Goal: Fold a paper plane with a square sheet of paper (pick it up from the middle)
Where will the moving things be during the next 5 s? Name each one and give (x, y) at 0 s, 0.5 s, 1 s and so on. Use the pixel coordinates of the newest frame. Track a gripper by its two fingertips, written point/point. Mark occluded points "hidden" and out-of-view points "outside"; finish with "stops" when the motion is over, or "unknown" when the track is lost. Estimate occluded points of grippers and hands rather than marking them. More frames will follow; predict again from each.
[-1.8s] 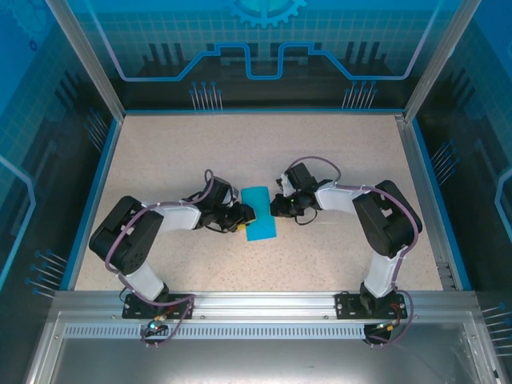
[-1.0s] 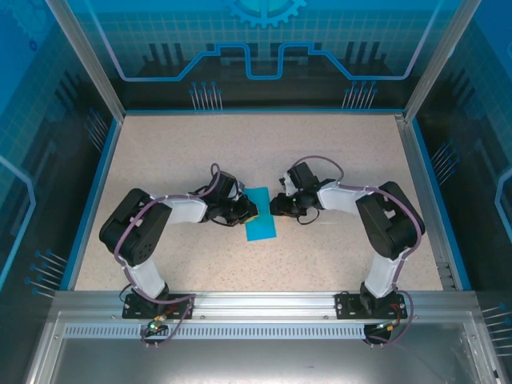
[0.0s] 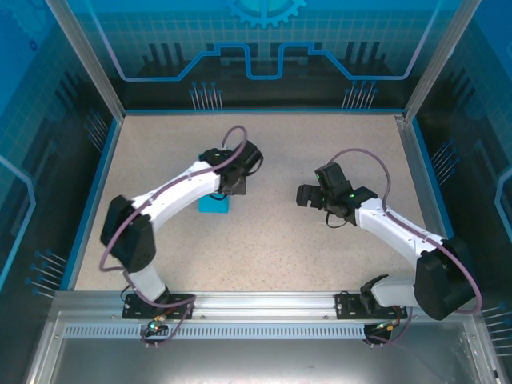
blue paper sheet: (214, 184) (221, 193) (238, 201) (243, 203) (245, 203) (245, 203) (249, 205) (257, 208) stops
robot's left gripper: (226, 186)/(227, 186) (234, 198)/(236, 199) (243, 205)/(255, 208) (232, 189)/(260, 184) (187, 213)/(209, 197) (181, 217)/(201, 198) (184, 218)/(204, 200) (205, 213)/(225, 199) (253, 208)/(260, 205) (251, 215)/(255, 213) (250, 215)/(253, 214)
robot's right gripper: (303, 195)/(331, 199) (318, 199)/(344, 208) (319, 199)/(345, 209) (300, 191)/(326, 197) (232, 195)/(254, 192) (216, 206)/(230, 204) (225, 221)/(236, 215) (251, 221)/(262, 215) (274, 213)/(288, 215) (272, 214)/(285, 217) (272, 221)/(285, 225)

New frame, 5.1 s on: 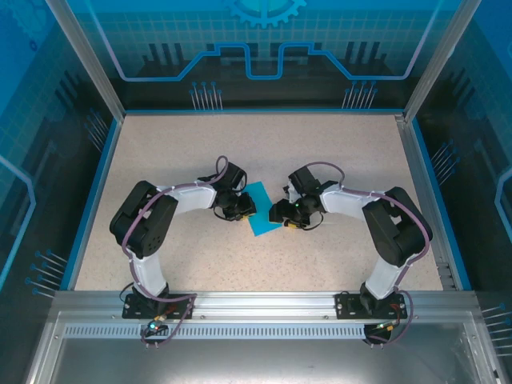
robot's left gripper: (249, 215)/(253, 214) (249, 216)/(253, 214) (249, 215)/(253, 212) (242, 205)/(245, 203) stops
robot's right gripper: (271, 221)/(285, 225) (269, 222)/(280, 225) (272, 220)/(273, 221) (265, 218)/(266, 219) (255, 213)/(256, 214) (253, 214)/(254, 215) stops

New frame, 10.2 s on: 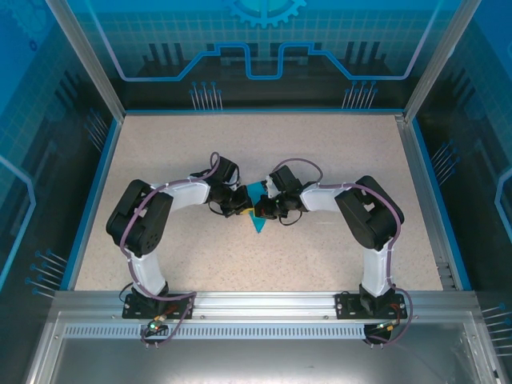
robot's right gripper: (256, 215)/(256, 215) (256, 215)/(256, 215) (261, 212)/(261, 212) (265, 216)/(265, 216) (269, 210)/(269, 210) (268, 204)/(268, 204) (269, 202)/(269, 202) (263, 213)/(263, 213) (260, 228)/(260, 228) (262, 232)/(262, 232) (257, 219)/(257, 219)

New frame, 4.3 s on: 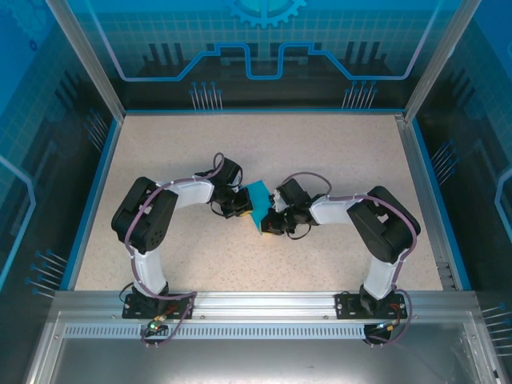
robot's left gripper: (250, 212)/(250, 212) (250, 212)/(250, 212) (250, 212)/(250, 212) (250, 212)/(250, 212) (253, 200)/(256, 199) (261, 216)/(261, 215) (264, 222)/(264, 222) (262, 228)/(263, 228) (262, 228)/(262, 228) (262, 228)/(262, 228) (253, 237)/(253, 237)
robot's right gripper: (261, 231)/(261, 231) (262, 228)/(262, 228) (258, 223)/(258, 223) (266, 228)/(266, 228) (279, 213)/(279, 213) (264, 210)/(264, 210) (262, 212)/(262, 212) (262, 213)/(262, 213) (264, 216)/(264, 216) (265, 203)/(265, 203) (265, 201)/(265, 201)

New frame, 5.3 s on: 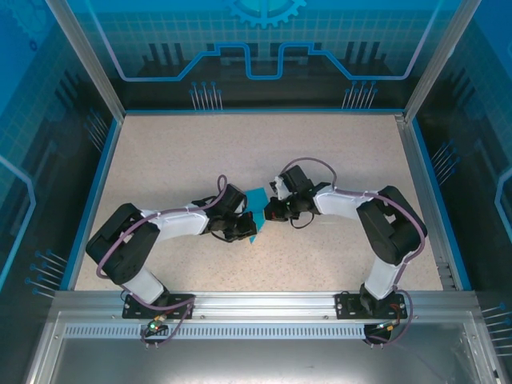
robot's left gripper: (254, 234)/(255, 234) (251, 235)/(251, 235) (251, 235)/(251, 235) (254, 237)/(254, 237) (253, 240)/(254, 240) (248, 248)/(248, 248) (252, 238)/(252, 238) stops
robot's right gripper: (265, 217)/(265, 217) (257, 223)/(257, 223) (257, 226)/(257, 226) (257, 226)/(257, 226) (257, 226)/(257, 226) (257, 226)/(257, 226) (257, 226)/(257, 226) (256, 226)/(256, 226) (257, 226)/(257, 226) (259, 226)/(259, 226) (269, 212)/(269, 212)

